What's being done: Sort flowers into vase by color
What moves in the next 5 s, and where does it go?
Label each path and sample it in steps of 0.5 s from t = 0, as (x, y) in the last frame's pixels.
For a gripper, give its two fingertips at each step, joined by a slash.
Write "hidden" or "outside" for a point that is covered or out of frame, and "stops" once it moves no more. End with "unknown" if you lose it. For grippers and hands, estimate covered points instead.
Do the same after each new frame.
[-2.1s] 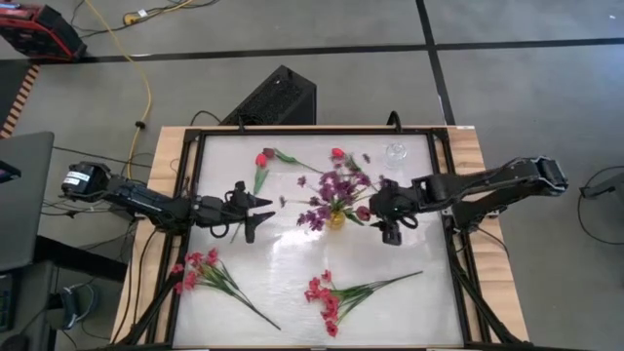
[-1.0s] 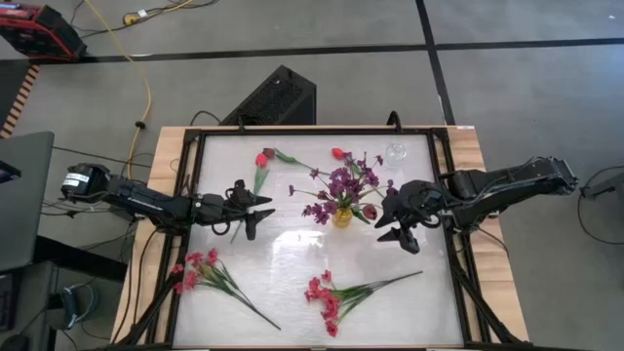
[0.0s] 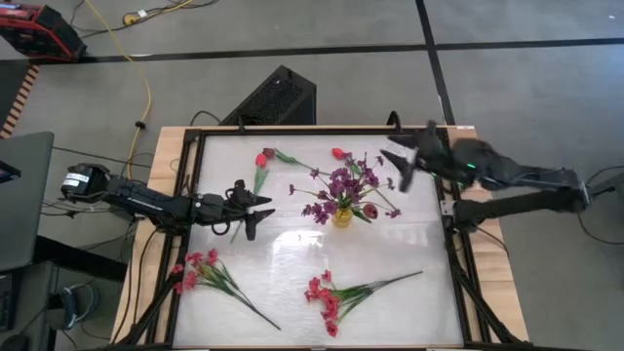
dark purple tulip: (293, 162) (293, 162) (293, 162) (293, 162) (293, 162) (292, 160) (289, 156) (286, 152) (297, 114) (341, 110) (380, 144)
robot's left gripper: (272, 201)/(275, 210) (272, 201)/(275, 210) (271, 203)/(274, 212) (271, 205)/(274, 214) (271, 203)/(273, 212) (271, 202)/(274, 211) (271, 203)/(273, 212) (271, 204)/(273, 213) (270, 204)/(272, 213) (271, 204)/(273, 213) (279, 213)/(277, 224)
robot's right gripper: (380, 150)/(387, 137) (338, 118)/(345, 110) (308, 152)/(314, 145) (307, 167)/(312, 158) (304, 164)/(308, 154) (313, 175)/(317, 165) (324, 183)/(328, 175) (320, 178)/(320, 178) (307, 142)/(307, 141) (357, 124)/(357, 123) (374, 184)/(374, 183)

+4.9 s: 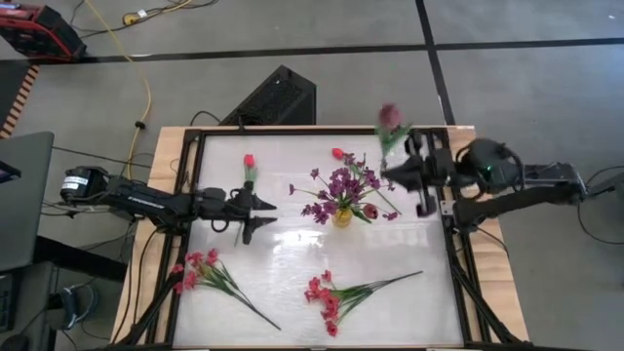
dark purple tulip: (388, 137) (348, 172) (334, 175) (320, 178) (314, 182) (318, 185) (323, 189) (332, 189) (342, 189) (348, 190) (350, 190)
robot's left gripper: (277, 209)/(277, 219) (290, 190)/(287, 204) (332, 185)/(330, 199) (333, 178)/(331, 193) (332, 191)/(332, 191) (316, 196)/(316, 196) (336, 200)/(336, 200) (341, 197)/(341, 197) (343, 195)/(343, 195) (347, 200)/(347, 200) (347, 199)/(347, 199)
robot's right gripper: (378, 175)/(378, 174) (355, 189)/(355, 189) (336, 197)/(336, 197) (335, 196)/(335, 196) (336, 199)/(336, 192) (357, 196)/(356, 174) (368, 203)/(366, 181) (366, 206)/(365, 184) (366, 209)/(364, 187) (367, 214)/(365, 192) (367, 214)/(365, 192)

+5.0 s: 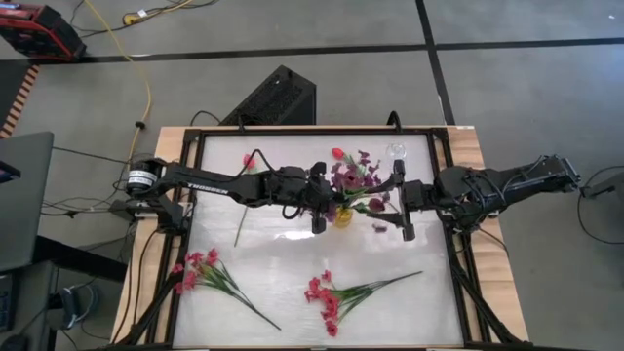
dark purple tulip: (350, 190) (342, 194) (332, 201) (329, 203) stops
red flower bunch: (347, 296) (347, 296) (347, 296) (347, 296) (347, 296) (347, 296) (347, 296) (363, 245) (384, 181) (394, 110) (384, 82)
robot's left gripper: (347, 199)/(347, 199) (344, 196)/(344, 202) (335, 181)/(334, 193) (301, 179)/(300, 191) (276, 175)/(276, 187) (275, 208)/(274, 220) (279, 221)/(278, 233) (276, 224)/(276, 235) (271, 216)/(271, 227) stops
robot's right gripper: (367, 214)/(365, 192) (367, 214)/(365, 192) (368, 214)/(365, 192) (369, 219)/(365, 198) (383, 259)/(372, 236) (372, 306)/(368, 288) (374, 299)/(372, 282) (380, 290)/(380, 290) (368, 259)/(368, 258) (380, 128)/(381, 128) (385, 113)/(385, 113)

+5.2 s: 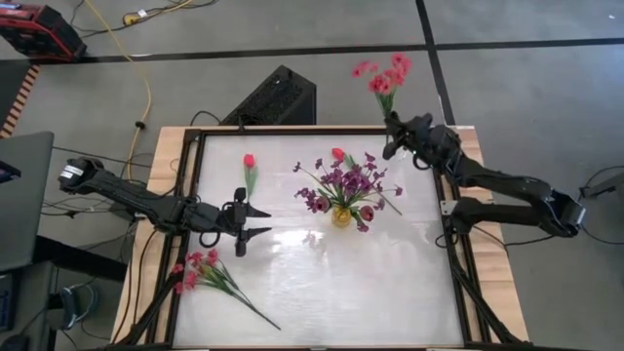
red flower bunch: (385, 90) (399, 85) (398, 94) (396, 102) (392, 106) stops
red flower bunch: (215, 280) (215, 280) (215, 280) (215, 280) (215, 280) (215, 280) (215, 280) (215, 280) (215, 280) (222, 281) (241, 285)
robot's left gripper: (271, 216)/(272, 227) (271, 214)/(272, 226) (271, 215)/(271, 226) (270, 215)/(271, 226) (269, 216)/(270, 227) (268, 218)/(269, 229) (262, 226)/(262, 236) (252, 234)/(251, 244) stops
robot's right gripper: (385, 119)/(385, 119) (397, 111)/(397, 111) (401, 116)/(401, 115) (394, 129)/(399, 126) (395, 150)/(405, 140) (384, 140)/(391, 127) (333, 233)/(332, 212) (275, 316)/(274, 294) (246, 317)/(249, 299) (252, 315)/(257, 300) (261, 316)/(264, 303)

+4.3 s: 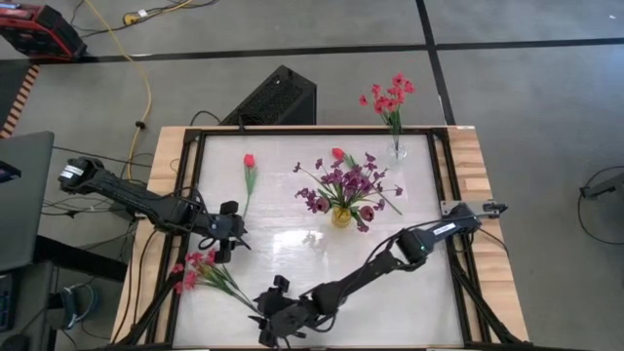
red flower bunch: (215, 280) (233, 283) (252, 287) (271, 291) (270, 291) (270, 291) (272, 289) (292, 271) (311, 253) (442, 151) (444, 101)
robot's left gripper: (246, 233)/(245, 243) (247, 233)/(246, 243) (251, 233)/(250, 243) (258, 231)/(257, 241) (259, 231)/(259, 241) (258, 231)/(257, 241) (258, 230)/(257, 241) (258, 228)/(258, 239) (260, 227)/(259, 238) (260, 227)/(259, 238) (263, 222)/(263, 233)
robot's right gripper: (249, 317)/(253, 301) (252, 323)/(254, 308) (281, 300)/(281, 298) (331, 290)/(331, 288) (308, 303)/(309, 287) (296, 304)/(298, 289) (301, 297)/(301, 296) (311, 290)/(311, 290) (335, 253)/(335, 253) (406, 167)/(406, 167) (423, 126)/(423, 126)

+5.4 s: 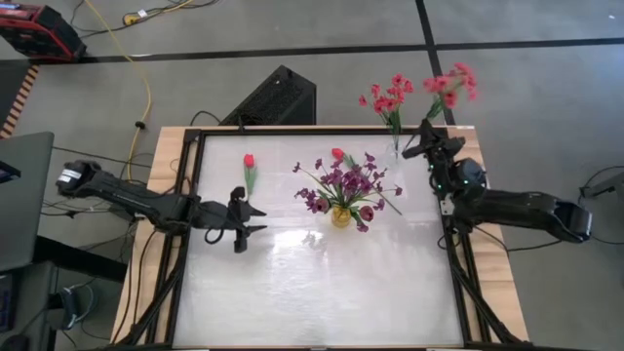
dark purple tulip: (328, 205) (328, 205) (328, 205) (328, 205) (328, 205) (328, 205) (328, 207) (339, 205) (358, 202) stops
red flower bunch: (443, 101) (431, 100) (421, 102) (422, 113) (425, 119) (431, 119) stops
red tulip: (359, 174) (359, 174) (359, 174) (359, 174) (359, 174) (359, 174) (359, 174) (359, 175) (361, 176) (372, 162) (389, 137)
robot's left gripper: (266, 215)/(267, 226) (267, 207)/(268, 217) stops
robot's right gripper: (424, 120)/(424, 120) (416, 117)/(416, 117) (409, 119)/(410, 119) (408, 122)/(418, 121) (400, 140)/(416, 135) (387, 175)/(398, 166) (376, 203)/(385, 194) (363, 186)/(373, 178) (364, 186)/(369, 182) (379, 178)/(379, 178) (400, 142)/(401, 142)

